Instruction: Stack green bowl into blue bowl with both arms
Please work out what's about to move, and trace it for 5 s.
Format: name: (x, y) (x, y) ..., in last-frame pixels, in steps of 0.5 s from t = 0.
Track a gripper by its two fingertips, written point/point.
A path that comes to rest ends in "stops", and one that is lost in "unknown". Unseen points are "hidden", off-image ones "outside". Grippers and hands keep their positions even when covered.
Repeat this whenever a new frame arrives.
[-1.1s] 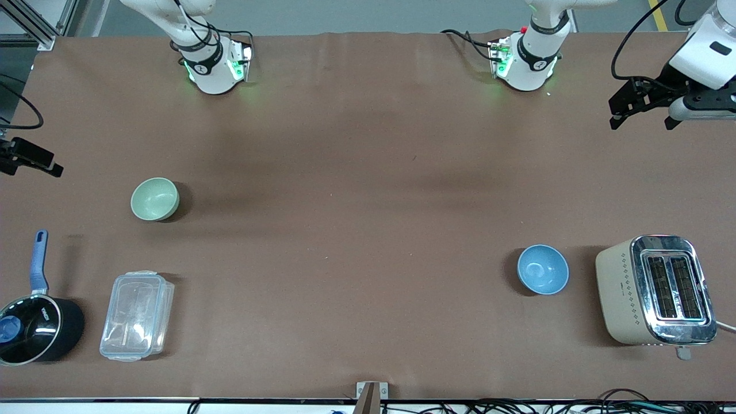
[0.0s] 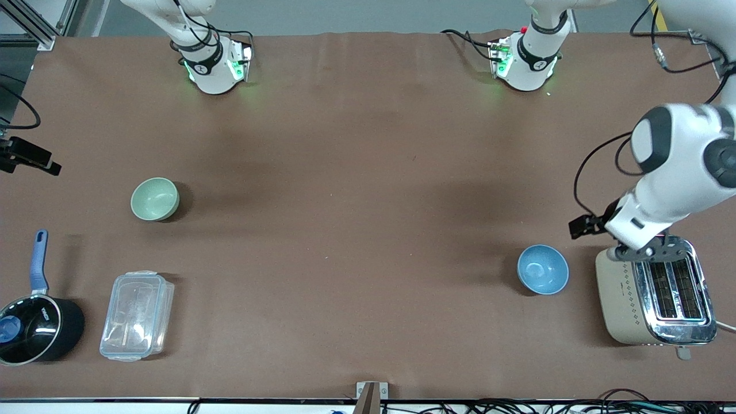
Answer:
green bowl: (154, 199) (154, 199) (154, 199) (154, 199) (154, 199) (154, 200) (166, 201) (196, 192) (248, 188) (304, 189) (348, 191)
blue bowl: (543, 269) (543, 269) (540, 268) (520, 260) (460, 240) (377, 210) (368, 209) stops
robot's left gripper: (575, 236)/(613, 235) (554, 262)/(585, 261) (553, 264)/(566, 264) (552, 266)/(554, 266) (465, 235)/(467, 235) (395, 208)/(397, 207) (384, 207)/(388, 206) (410, 239)/(436, 233) (531, 238)/(575, 233) (583, 183)/(633, 180) (609, 147)/(658, 146)
robot's right gripper: (16, 169)/(58, 171) (18, 169)/(59, 171) (52, 196)/(87, 199) (81, 210)/(109, 211) (119, 210)/(141, 211) (139, 210)/(145, 210) (152, 201)/(153, 201) (176, 191)/(177, 191) (230, 182)/(231, 182) (295, 183)/(296, 184) (335, 182)/(336, 183)

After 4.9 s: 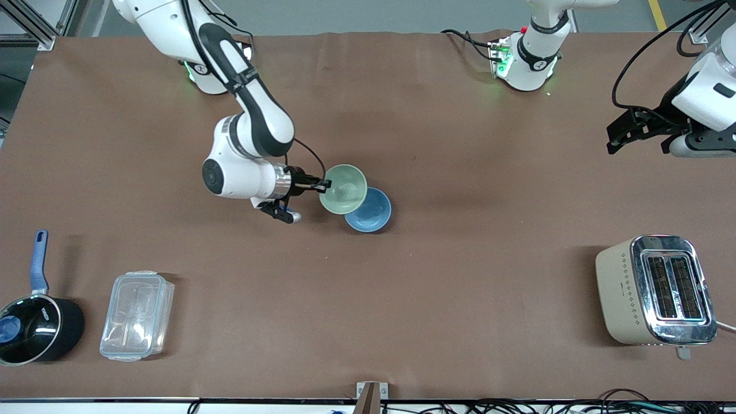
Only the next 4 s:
green bowl: (343, 189) (365, 200) (366, 203) stops
robot's right gripper: (329, 183)/(330, 183) (351, 192)/(352, 193) (355, 199)/(356, 199) (355, 199)/(357, 200) (351, 197)/(360, 202) (329, 189)/(343, 195) (214, 191)/(246, 201) (108, 198)/(145, 206) (40, 184)/(86, 186)

